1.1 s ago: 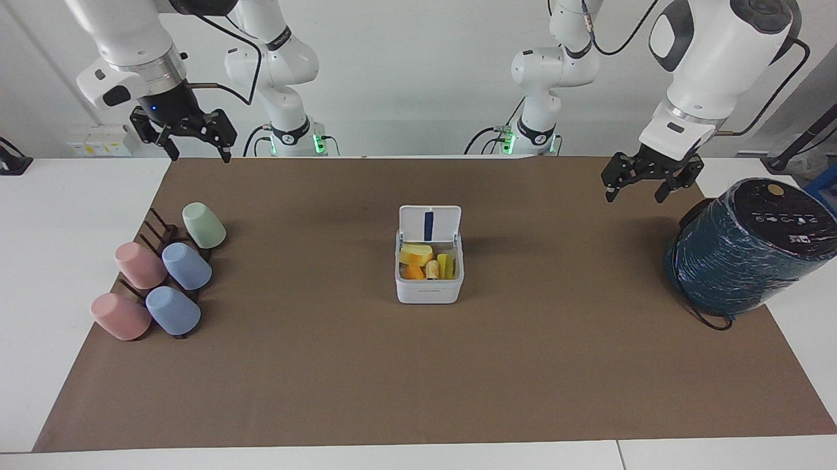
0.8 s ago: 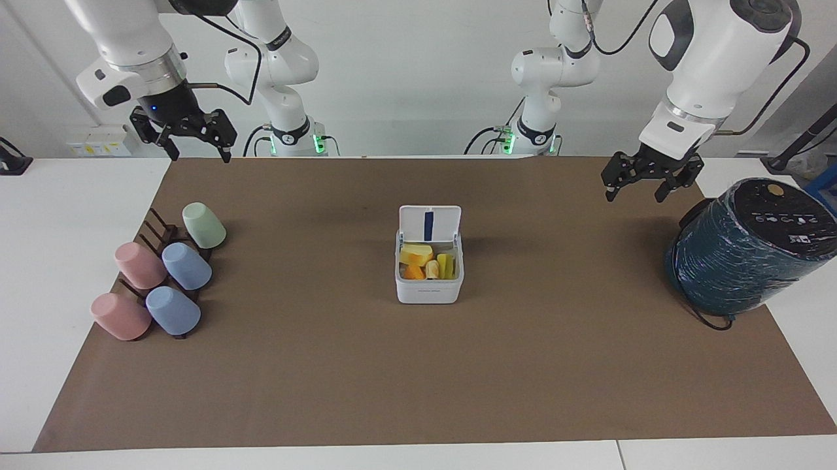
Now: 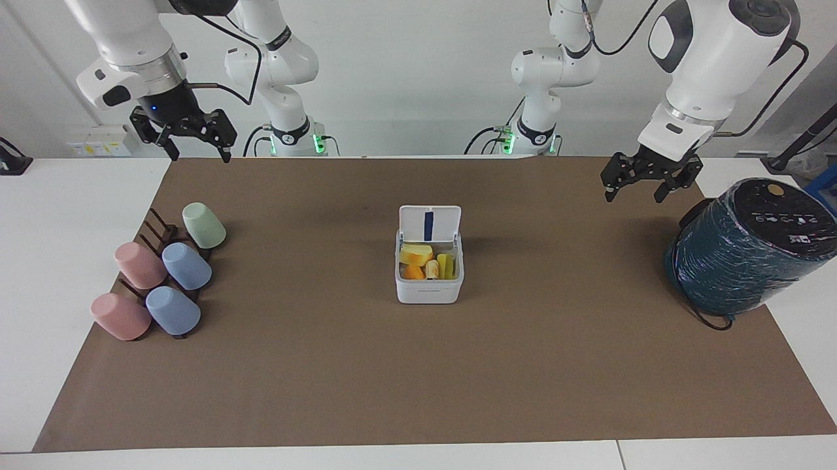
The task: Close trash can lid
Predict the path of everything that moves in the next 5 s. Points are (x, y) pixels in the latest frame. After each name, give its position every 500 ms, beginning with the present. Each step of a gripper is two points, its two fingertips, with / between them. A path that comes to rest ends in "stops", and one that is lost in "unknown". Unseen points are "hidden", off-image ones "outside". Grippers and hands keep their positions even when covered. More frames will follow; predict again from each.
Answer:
white trash can lid: (429, 223) (429, 223) (429, 223) (429, 223) (429, 223) (429, 223) (429, 223) (429, 223) (429, 230) (429, 236) (429, 251)
robot's left gripper: (612, 198)/(658, 198) (611, 198)/(656, 198) (588, 195)/(633, 196) (541, 199)/(562, 197) (507, 193)/(508, 193) (469, 192)/(470, 192) (451, 198)/(451, 198) (436, 219)/(437, 219) (431, 232)/(432, 232) (431, 245)/(432, 245) (424, 264)/(425, 264)

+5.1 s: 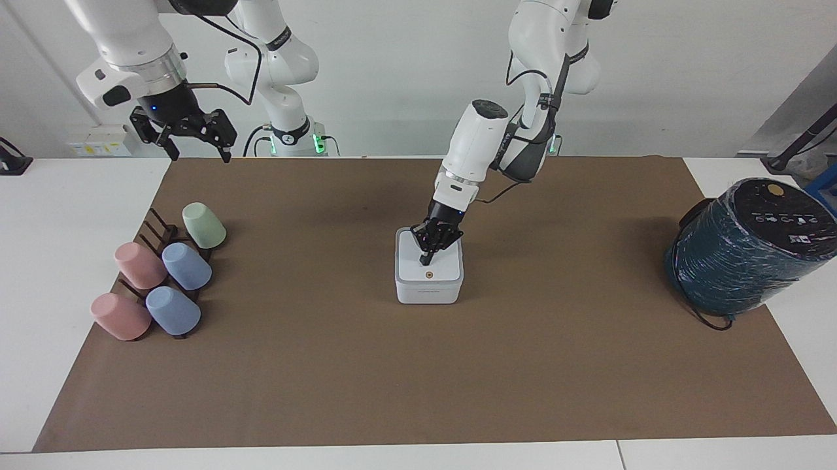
robot's left gripper: (424, 264)/(425, 264) (423, 266)/(424, 266) (436, 260)/(436, 260) (510, 244)/(511, 244) (587, 206)/(588, 206) (592, 175)/(608, 174) (603, 168)/(642, 168) (598, 168)/(643, 169) (608, 183)/(653, 182) (618, 186)/(663, 185) (623, 189)/(668, 188)

